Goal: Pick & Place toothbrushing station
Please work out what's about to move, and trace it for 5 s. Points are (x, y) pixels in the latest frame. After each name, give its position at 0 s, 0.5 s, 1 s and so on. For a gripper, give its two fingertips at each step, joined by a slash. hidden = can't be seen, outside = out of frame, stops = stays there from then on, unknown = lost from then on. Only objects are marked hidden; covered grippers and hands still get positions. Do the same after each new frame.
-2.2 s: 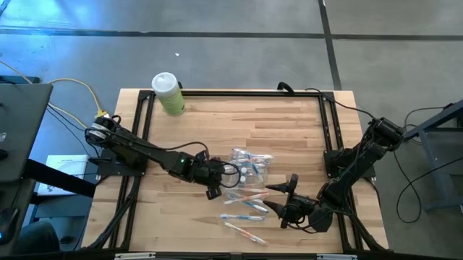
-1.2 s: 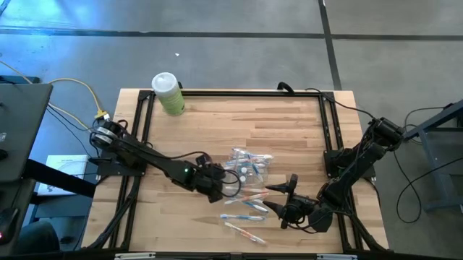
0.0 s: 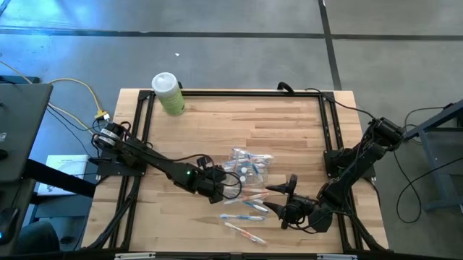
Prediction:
small mouthwash bottle with white cap: hidden hidden (225, 195) (229, 199) (234, 204) (240, 205) (250, 191) (250, 183) hidden hidden hidden
robot's left gripper: (220, 174)/(221, 178) (221, 177)/(222, 181) (226, 185)/(227, 190) (230, 190)/(231, 194) (235, 195)/(236, 200) (244, 199)/(244, 204) (253, 178)/(254, 182) (251, 173)/(252, 178) (250, 169)/(251, 173) (246, 170)/(248, 176) (248, 172)/(249, 179)
robot's right gripper: (263, 202)/(266, 188) (262, 200)/(265, 186) (262, 199)/(264, 185) (262, 200)/(265, 186) (264, 197)/(268, 183) (274, 193)/(281, 181) stops

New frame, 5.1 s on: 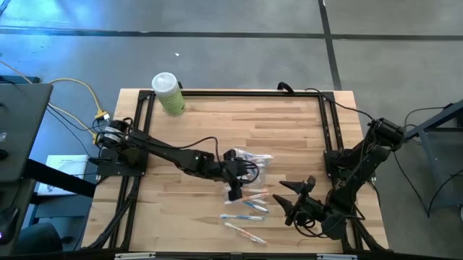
wrapped orange and white toothbrush: (247, 198) (247, 198) (247, 198) (247, 198) (247, 198) (245, 199) (242, 201) (232, 193) (214, 182) (213, 168) (216, 166)
robot's left gripper: (249, 173)/(250, 180) (233, 202)/(232, 209) (232, 206)/(232, 213) (232, 199)/(233, 206) (232, 198)/(233, 202) (232, 201)/(232, 201) (231, 210)/(231, 210) (217, 193)/(217, 193) (207, 181)/(207, 181) (211, 166)/(211, 166) (219, 173)/(219, 173)
robot's right gripper: (274, 195)/(280, 183) (272, 204)/(276, 191) (271, 213)/(273, 199) (271, 211)/(272, 198) (270, 212)/(272, 199) (270, 212)/(272, 199) (270, 212)/(272, 199) (270, 212)/(272, 199) (267, 208)/(269, 195) stops

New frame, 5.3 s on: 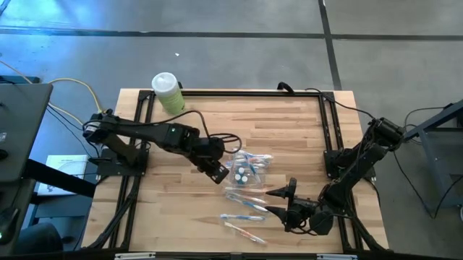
robot's left gripper: (220, 173)/(220, 173) (217, 170)/(218, 170) (219, 163)/(219, 163) (219, 164)/(219, 164) (222, 162)/(222, 162) (222, 157)/(223, 158) (240, 158)/(242, 160) (225, 166)/(227, 170) (203, 167)/(205, 172) (193, 154)/(195, 158) (191, 147)/(194, 151)
robot's right gripper: (265, 207)/(266, 193) (265, 206)/(266, 193) (265, 206)/(266, 193) (265, 206)/(266, 193) (266, 206)/(266, 193) (266, 206)/(266, 193) (266, 201)/(268, 187) (281, 186)/(284, 172) (288, 160)/(296, 150) (277, 167)/(282, 157) (273, 162)/(278, 151)

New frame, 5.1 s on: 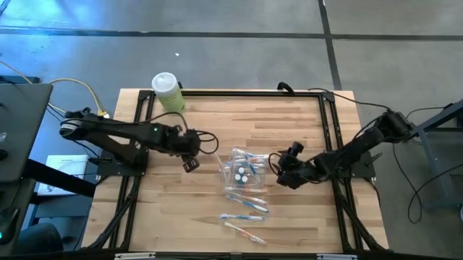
wrapped orange and white toothbrush: (255, 157) (255, 157) (255, 157) (255, 157) (259, 154) (266, 155) (270, 163) (267, 164) (260, 170) (257, 174) (257, 177)
robot's left gripper: (193, 147)/(195, 151) (197, 162)/(198, 166) (202, 174)/(202, 179) (205, 171)/(205, 175) stops
robot's right gripper: (273, 163)/(278, 152) (272, 161)/(276, 150) (271, 159)/(274, 149) (271, 156)/(271, 156) (274, 151)/(275, 151) (281, 150)/(281, 150) (282, 154)/(282, 154) (278, 156)/(278, 156) (267, 163)/(267, 163) (260, 171)/(260, 171) (258, 174)/(260, 169)

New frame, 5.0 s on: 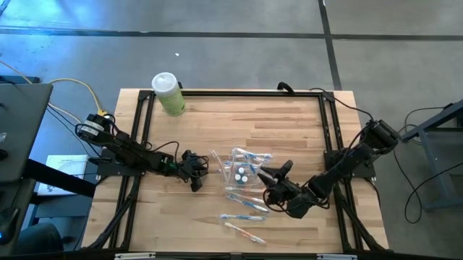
wrapped orange and white toothbrush: (257, 177) (262, 177) (266, 178) stops
robot's right gripper: (258, 174)/(261, 168) (258, 190)/(262, 180) (278, 194)/(282, 187) (283, 204)/(285, 197) (284, 193)/(286, 186) (285, 173)/(287, 167) (285, 168)/(288, 163) (284, 159)/(288, 154) (281, 158)/(286, 151) (276, 160)/(279, 156) (276, 158)/(279, 153)

